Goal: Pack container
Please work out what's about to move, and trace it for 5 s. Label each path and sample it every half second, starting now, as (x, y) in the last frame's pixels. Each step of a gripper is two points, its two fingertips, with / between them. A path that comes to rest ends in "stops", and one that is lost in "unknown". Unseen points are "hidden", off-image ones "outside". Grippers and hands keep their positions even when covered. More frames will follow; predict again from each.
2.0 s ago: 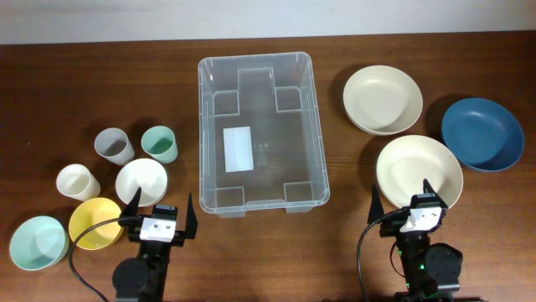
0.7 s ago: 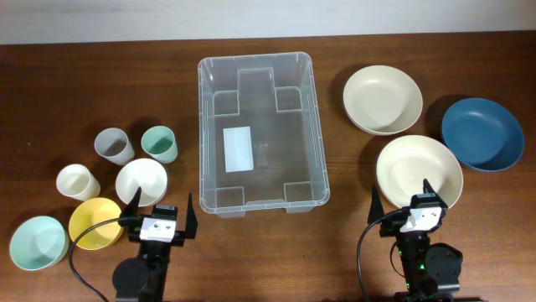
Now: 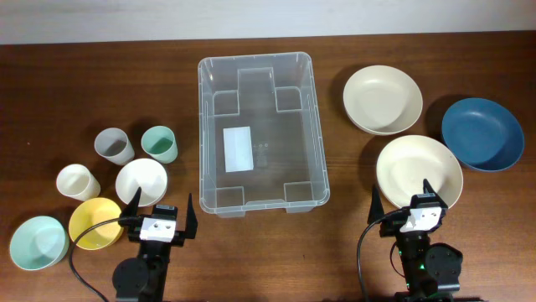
robot's left gripper: (142, 188)/(188, 194) (142, 188)/(188, 194) (142, 188)/(188, 194) (138, 185)/(186, 189) (139, 172)/(186, 176) (148, 165)/(194, 170) (149, 160)/(194, 165) (149, 154)/(194, 160) stops
robot's right gripper: (375, 185)/(420, 182) (376, 185)/(420, 182) (380, 183)/(425, 181) (392, 180)/(439, 183) (395, 167)/(443, 171) (408, 155)/(456, 168) (468, 176)/(500, 212) (442, 177)/(471, 207) (434, 190)/(448, 206) (438, 197)/(442, 202) (437, 202)/(437, 202)

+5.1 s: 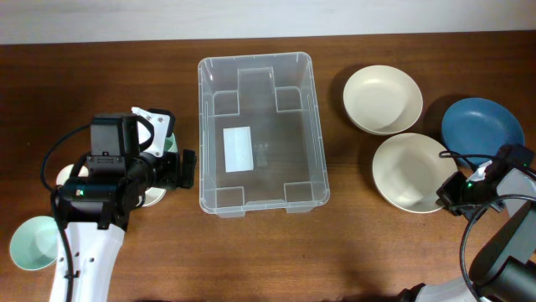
cream bowl: (415, 172) (405, 151) (356, 110) (277, 107) (260, 115) (258, 117) (259, 119) stops
cream bowl: (383, 100) (381, 96) hidden (382, 96) (382, 96) (382, 97) (381, 97) (381, 97) (382, 97) (386, 99) (399, 104)
robot's left gripper: (149, 153)/(194, 158) (149, 153)/(194, 159) (134, 156)/(181, 155) (88, 169)/(137, 153) (87, 163)/(136, 147) stops
robot's right gripper: (437, 202)/(437, 202) (444, 185)/(444, 185) (395, 108)/(395, 108) (305, 85)/(305, 85) (288, 97)/(288, 97) (279, 102)/(300, 95) (372, 81)/(406, 76) (363, 118)/(392, 111) (348, 131)/(375, 118) (352, 127)/(363, 123) (361, 122)/(362, 122)

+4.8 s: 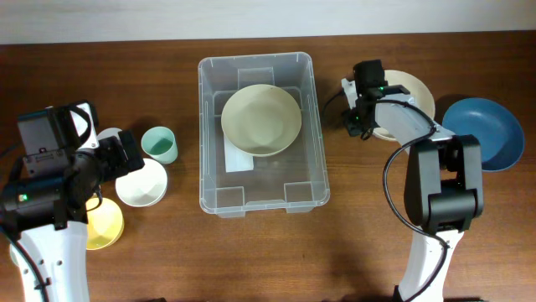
cream bowl: (397, 106) (403, 102) (318, 57) (298, 78) (278, 100) (261, 117) stops
dark blue bowl: (482, 134) (482, 134) (482, 134) (482, 134) (482, 134) (482, 134) (482, 134) (482, 134) (487, 137) (474, 107) (332, 57)
robot's right gripper: (360, 123)/(360, 122) (364, 112)/(364, 112) (290, 103)/(291, 103) (260, 137)/(260, 137) (259, 143)/(260, 129) (417, 60)/(453, 59) (425, 119)/(455, 125) (433, 132)/(456, 138) (447, 137)/(448, 137) (430, 100)/(430, 100) (292, 94)/(292, 94)

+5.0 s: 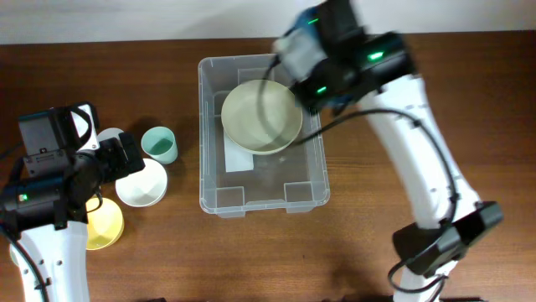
dark blue bowl: (332, 57) (258, 99) (261, 117) stops
mint green cup: (159, 144) (159, 144) (159, 144) (159, 144) (159, 144) (159, 144) (159, 144) (159, 144) (160, 146) (167, 114) (235, 126)
robot's left gripper: (87, 163)/(135, 146) (87, 163)/(136, 147) (87, 163)/(136, 147) (87, 163)/(136, 147) (87, 164)/(136, 148) (102, 158)/(150, 144) (138, 125)/(179, 116) (163, 147)/(198, 141) (181, 147)/(181, 147) (172, 116)/(173, 116) (267, 126)/(268, 127)
robot's right gripper: (292, 94)/(292, 94) (251, 139)/(251, 139) (259, 128)/(265, 112) (428, 62)/(478, 74) (440, 121)/(491, 141) (400, 185)/(439, 209) stops

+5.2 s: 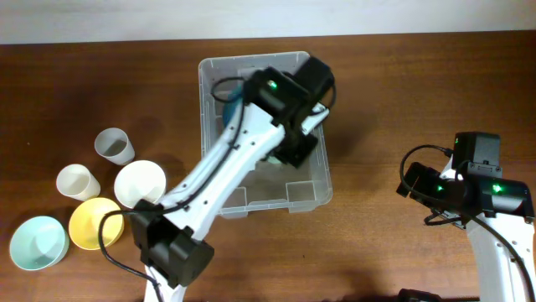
mint green cup: (276, 148) (282, 163) (289, 169) (296, 181) (283, 178) (273, 176) (274, 181) (276, 186) (276, 186) (283, 185) (295, 186)
robot's left gripper: (288, 155)/(289, 156) (292, 173)/(293, 173) (304, 173)/(305, 173) (313, 184)/(320, 184) (284, 163)/(296, 160) (285, 147)/(286, 147) (265, 159)/(265, 159) (255, 180)/(259, 179) (259, 179)/(263, 179) (262, 181)/(266, 180) (283, 181)/(287, 180)

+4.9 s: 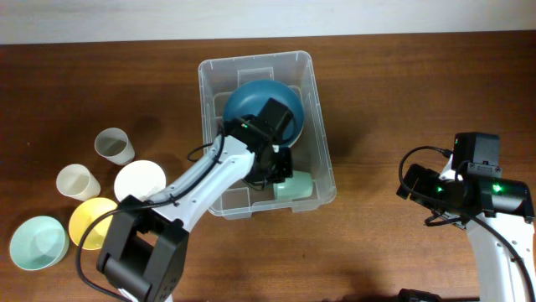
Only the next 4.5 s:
mint green cup: (293, 185) (301, 187) (300, 185) (300, 183) (306, 181) (309, 179) (311, 179) (311, 179) (299, 183) (295, 185)
robot's left gripper: (278, 179)/(282, 178) (287, 183)/(295, 182) (296, 189)/(311, 186) (304, 181)/(314, 180) (321, 182)/(331, 184) (310, 175)/(325, 177) (281, 154)/(281, 154) (170, 120)/(170, 120) (158, 124)/(158, 124) (146, 132)/(171, 125)
robot's right gripper: (403, 186)/(443, 207) (403, 186)/(443, 207) (403, 186)/(443, 207) (403, 186)/(443, 207) (403, 186)/(443, 207) (403, 186)/(443, 207) (410, 188)/(434, 200) (388, 176)/(388, 176) (324, 176)/(324, 176) (323, 176)/(332, 176)

